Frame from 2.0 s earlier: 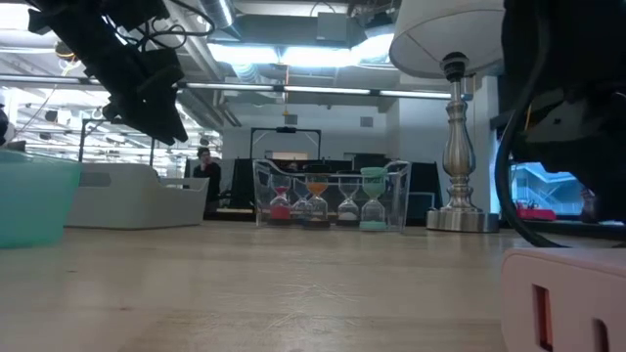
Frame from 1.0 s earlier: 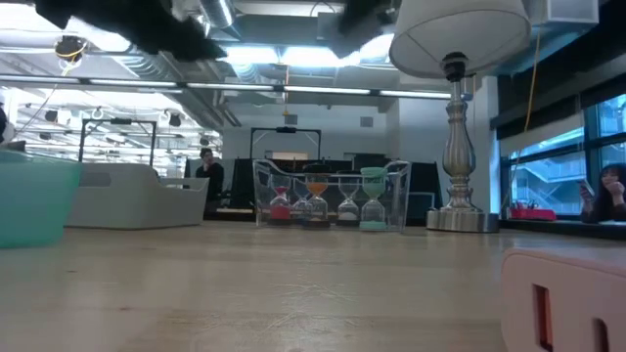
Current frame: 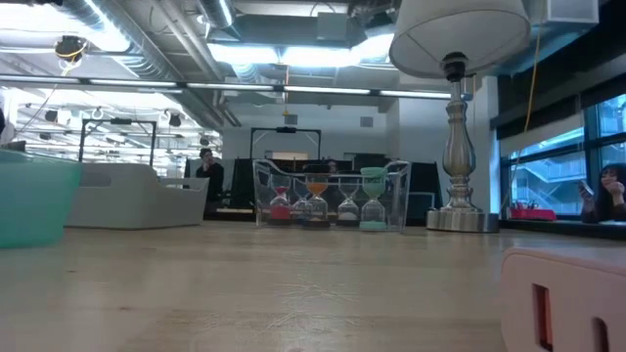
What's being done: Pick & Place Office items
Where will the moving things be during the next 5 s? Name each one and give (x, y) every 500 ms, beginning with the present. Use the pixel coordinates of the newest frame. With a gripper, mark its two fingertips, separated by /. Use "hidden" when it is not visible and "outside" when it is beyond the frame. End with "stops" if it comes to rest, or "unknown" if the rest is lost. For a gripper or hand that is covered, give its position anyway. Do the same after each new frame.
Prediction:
blue-gray plastic case: hidden hidden hidden hidden (190, 143) (175, 171) (172, 187) hidden hidden hidden hidden
robot's left gripper: outside outside outside outside (192, 126)/(197, 127) (163, 173)/(170, 173) (162, 169)/(170, 171) (180, 141)/(190, 140) (185, 139)/(193, 135) stops
robot's right gripper: outside outside outside outside outside outside/(455, 22) (578, 49)/(566, 67) outside outside outside outside

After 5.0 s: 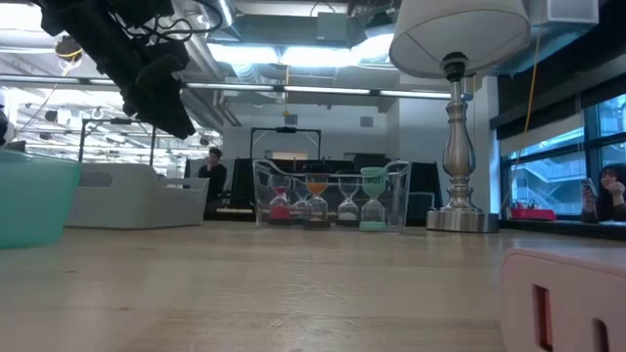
red plastic case: hidden hidden (358, 10) hidden hidden hidden hidden (240, 72) (180, 153) (167, 172) (166, 173)
robot's left gripper: (186, 138)/(193, 134) (197, 127)/(202, 123) (223, 50)/(209, 37) outside outside outside outside (239, 69)/(242, 66) (176, 151)/(183, 151) (155, 175)/(165, 175) (154, 177)/(164, 178)
robot's right gripper: outside outside (496, 47)/(485, 57) (304, 8)/(313, 12) outside outside outside (318, 6)/(336, 40) outside/(383, 31) outside/(407, 13) outside/(438, 47)

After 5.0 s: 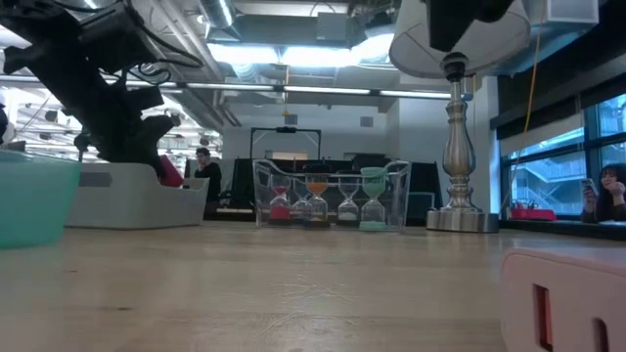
pale pink slotted case: (577, 315) (577, 315) (577, 315) (570, 312) (507, 248) (330, 19) (305, 21) (279, 23) (263, 24) (260, 24) (259, 30)
robot's left gripper: (154, 177)/(164, 178) (161, 165)/(176, 165) (183, 149)/(198, 142) (184, 150)/(197, 143) (214, 124)/(223, 109) (242, 54)/(241, 18) (248, 38)/outside (261, 45)/outside (262, 43)/(263, 4) (262, 38)/(263, 18) (262, 37)/(263, 16)
robot's right gripper: outside/(438, 47) outside/(490, 110) outside/(493, 234) outside/(503, 312) (608, 328)/(493, 282) (309, 19)/(325, 27) (257, 31)/(273, 29) (252, 36)/(267, 32) (250, 38)/(264, 33) (253, 40)/(266, 33) (244, 38)/(267, 31)

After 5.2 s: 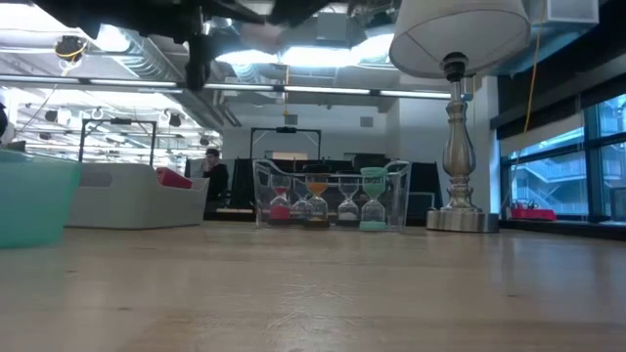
pale pink slotted case: (260, 34) (202, 139) (163, 159) (162, 172) (170, 183) (170, 188) stops
robot's left gripper: (263, 41)/(264, 22) (208, 136)/(217, 131) (165, 158)/(175, 157) (155, 157)/(165, 158) (154, 158)/(169, 159) (190, 102)/(202, 97) (196, 72)/(198, 61) (187, 71)/(189, 57) (157, 47)/(154, 27) (166, 56)/(157, 34) (174, 62)/(165, 43)
robot's right gripper: (264, 26)/(285, 24) (393, 20)/(402, 41) (415, 5)/(421, 25) (397, 3)/(411, 17) outside/(407, 14) outside/(421, 11) outside outside outside outside/(471, 20) outside/(476, 51)

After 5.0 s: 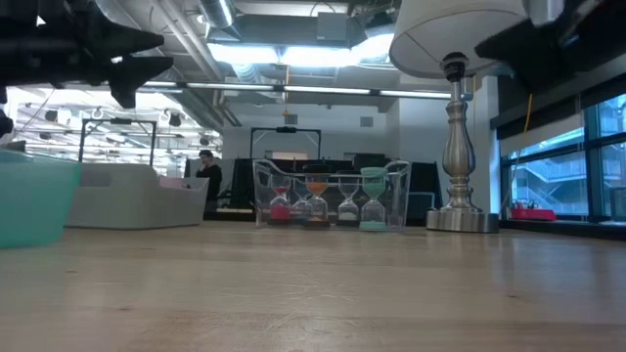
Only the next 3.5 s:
robot's left gripper: (174, 62)/(164, 42) (176, 68)/(169, 50) (176, 68)/(169, 51) (176, 71)/(174, 61) (166, 94)/(174, 90) stops
robot's right gripper: outside/(476, 48) (553, 20)/(494, 71) (559, 5)/(498, 48) (524, 40)/(486, 73) (473, 98)/(475, 116) (472, 109)/(485, 122) stops

